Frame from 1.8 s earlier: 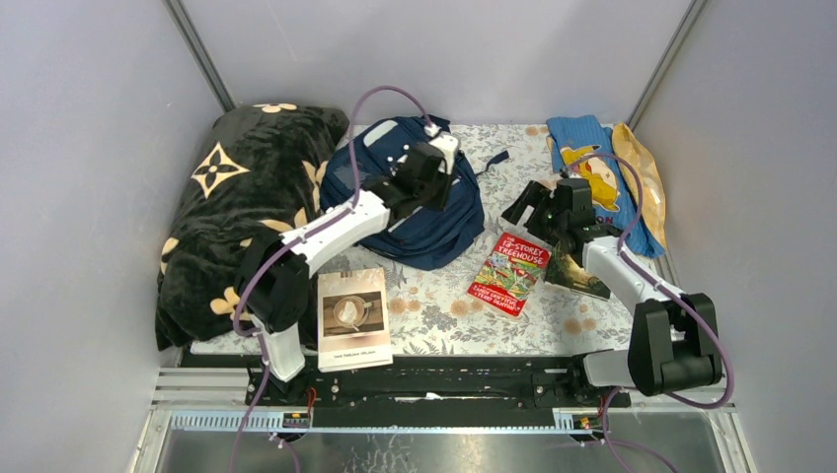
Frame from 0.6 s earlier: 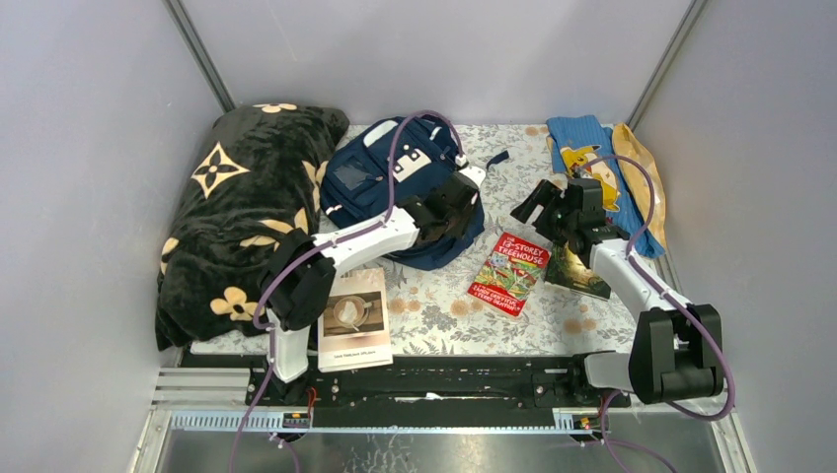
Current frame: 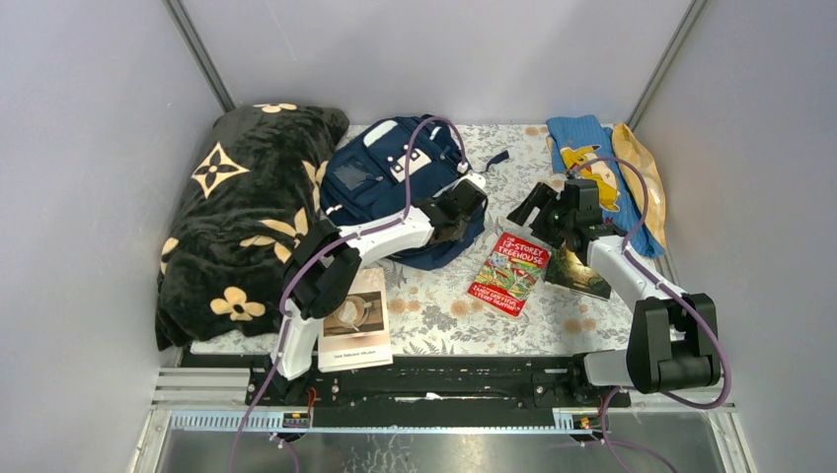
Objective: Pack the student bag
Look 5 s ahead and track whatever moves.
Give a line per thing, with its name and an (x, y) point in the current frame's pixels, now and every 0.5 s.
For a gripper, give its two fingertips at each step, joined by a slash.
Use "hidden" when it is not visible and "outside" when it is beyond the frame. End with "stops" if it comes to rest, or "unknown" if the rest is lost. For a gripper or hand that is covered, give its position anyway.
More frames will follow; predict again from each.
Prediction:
red Treehouse book: (509, 273) (509, 273) (509, 273) (501, 269) (492, 263) (495, 263) (500, 263) (501, 263) (503, 261) (504, 258) (495, 250)
robot's left gripper: (450, 226)/(450, 226) (433, 174)/(433, 174) (410, 169)/(410, 169) (410, 173)/(410, 173) (411, 173)/(411, 173) (410, 187)/(419, 186) (464, 244)/(481, 246) (465, 266)/(485, 267) (476, 261)/(493, 258) (483, 249)/(497, 244) (463, 242)/(479, 239)
robot's right gripper: (509, 216)/(532, 231) (510, 230)/(534, 244) (439, 263)/(462, 266) (517, 268)/(546, 284) (513, 276)/(513, 276) (514, 238)/(514, 238) (512, 255)/(525, 260) (515, 265)/(529, 274) (515, 267)/(525, 274) (519, 267)/(519, 267) (515, 240)/(515, 240)

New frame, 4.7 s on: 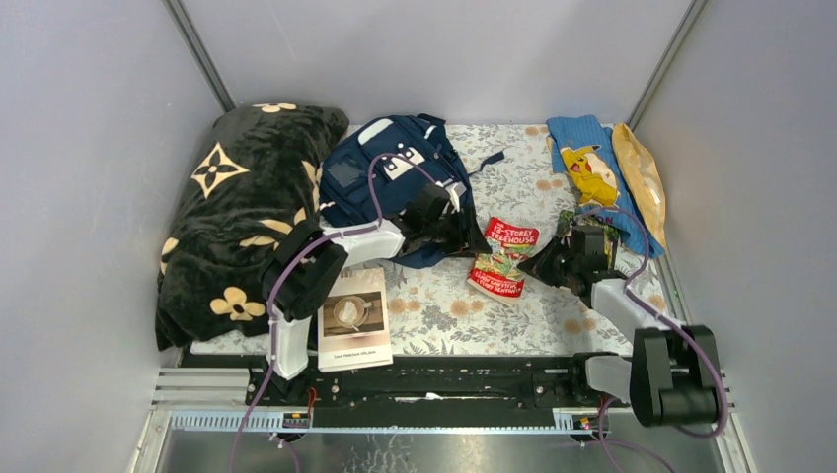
red Treehouse book: (504, 257) (490, 245) (477, 232) (452, 162) (443, 147) (440, 149) (449, 158) (492, 187) (525, 218) (481, 208) (436, 199)
robot's left gripper: (477, 254)/(492, 250) (449, 237)/(463, 234) (465, 233)/(466, 232) (439, 159)/(441, 157) (437, 158)/(438, 156) (434, 156)/(435, 154) (433, 160)/(435, 158) (423, 203)/(448, 210) (427, 226)/(441, 234) (429, 207)/(429, 207) (396, 146)/(396, 146)
robot's right gripper: (520, 266)/(520, 266) (509, 235)/(509, 235) (494, 238)/(494, 238) (486, 210)/(493, 223) (467, 179)/(460, 193) (467, 170)/(458, 186) (459, 170)/(457, 172) (520, 211)/(522, 214) (539, 227)/(542, 230) (521, 218)/(523, 221) (457, 207)/(459, 209)

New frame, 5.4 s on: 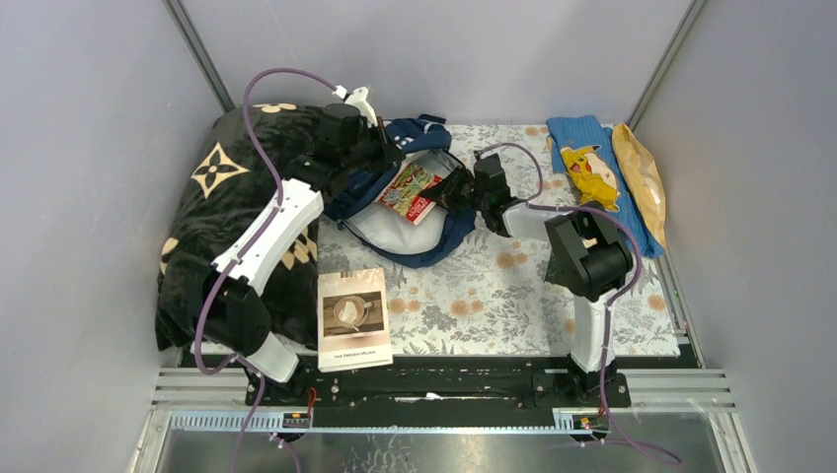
dark green and gold book: (582, 255) (582, 255) (582, 255) (582, 255) (581, 254) (577, 247) (571, 242) (563, 236) (536, 241) (531, 238) (524, 238)
robot's left gripper: (403, 152)/(403, 152) (403, 151)/(403, 151) (405, 153)/(405, 153) (426, 178)/(433, 178) (470, 201)/(496, 210) (486, 223)/(513, 230) (493, 220)/(521, 225) (522, 240)/(547, 244) (504, 261)/(528, 263) (498, 268)/(523, 271) (497, 268)/(522, 270)
robot's right gripper: (421, 194)/(423, 197) (400, 173)/(407, 181) (415, 182)/(438, 197) (561, 209)/(590, 232) (602, 241)/(625, 271) (574, 236)/(598, 262) (578, 229)/(602, 255) (569, 233)/(589, 259) (554, 238)/(567, 257) (550, 237)/(558, 247) (543, 245)/(543, 246)

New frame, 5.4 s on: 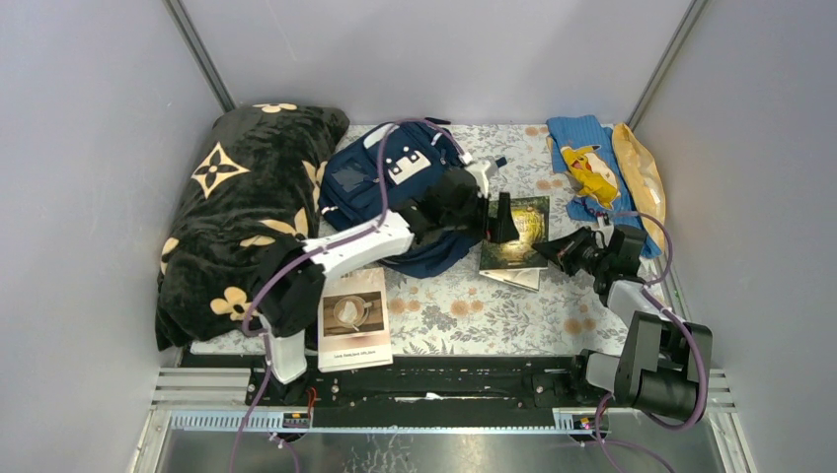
dark green and gold book: (515, 240) (500, 233) (488, 227) (463, 212) (450, 180) (472, 185) (494, 192) (531, 200) (553, 220) stops
robot's left gripper: (487, 228)/(516, 233) (460, 224)/(484, 218) (474, 228)/(483, 223) (458, 208)/(459, 206) (444, 175)/(445, 174) (440, 180)/(440, 178) (434, 186)/(442, 170) (447, 207)/(477, 217) (439, 238)/(455, 248) (436, 233)/(453, 243) (435, 233)/(447, 239)
robot's right gripper: (534, 245)/(534, 245) (529, 231)/(529, 231) (508, 240)/(508, 240) (512, 227)/(518, 249) (490, 211)/(492, 232) (457, 190)/(457, 209) (458, 193)/(458, 195) (538, 210)/(540, 212) (555, 228)/(558, 230) stops

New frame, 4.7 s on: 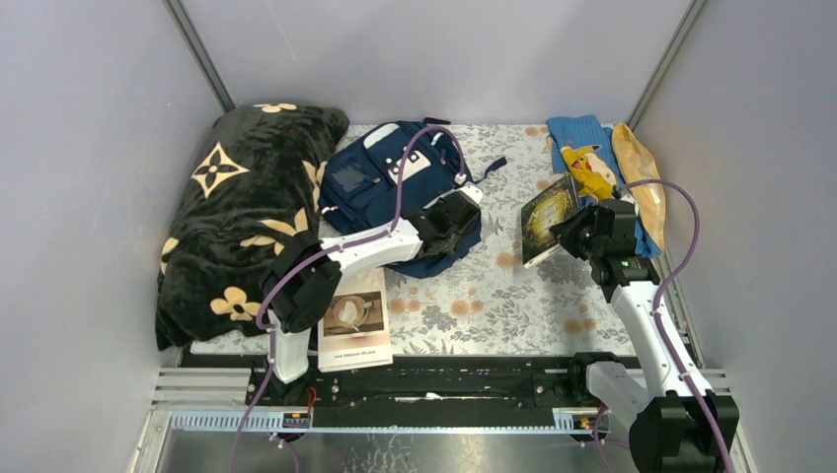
dark green and gold book: (551, 220) (544, 221) (522, 217) (476, 209) (429, 201) (419, 193) (409, 187) hidden hidden hidden hidden
robot's left gripper: (435, 232)/(449, 239) (437, 236)/(449, 242) (442, 217)/(442, 217) (405, 150)/(405, 150) (414, 158)/(414, 158) (414, 158)/(414, 158) (413, 155)/(413, 155) (416, 156)/(416, 156) (437, 198)/(442, 197) (403, 222)/(427, 223) (348, 281)/(374, 274)
robot's right gripper: (552, 228)/(555, 231) (548, 230)/(551, 232) (532, 222)/(535, 224) (481, 228)/(483, 229) (441, 208)/(442, 210) (411, 179)/(413, 181) (402, 173)/(421, 192) (427, 197)/(451, 210) (462, 245)/(486, 254) (470, 270)/(483, 275) (411, 307)/(427, 311)

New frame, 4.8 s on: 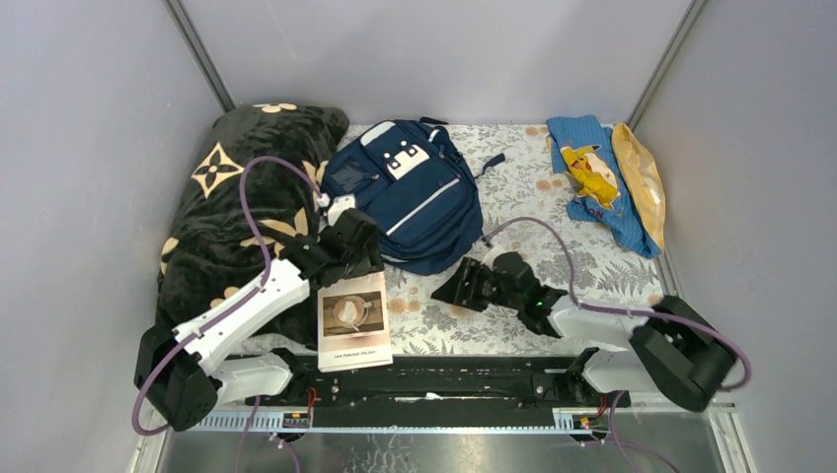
cream book with coffee cup cover: (354, 319) (354, 319) (349, 318) (367, 311) (413, 278) (414, 275) (410, 257) (404, 232) (406, 199) (406, 189) (407, 192)
robot's left gripper: (354, 267)/(380, 262) (347, 292)/(370, 283) (345, 285)/(365, 275) (353, 280)/(373, 271) (357, 264)/(387, 259) (394, 278)/(415, 278) (400, 272)/(407, 271) (382, 221)/(389, 216) (384, 193)/(387, 185) stops
robot's right gripper: (433, 294)/(446, 298) (385, 313)/(401, 316) (376, 312)/(381, 313) (398, 312)/(398, 312) (448, 278)/(448, 278) (447, 289)/(447, 289) (447, 284)/(447, 284) (459, 261)/(467, 263) (458, 230)/(458, 244) (456, 219)/(447, 232) (454, 220)/(442, 230)

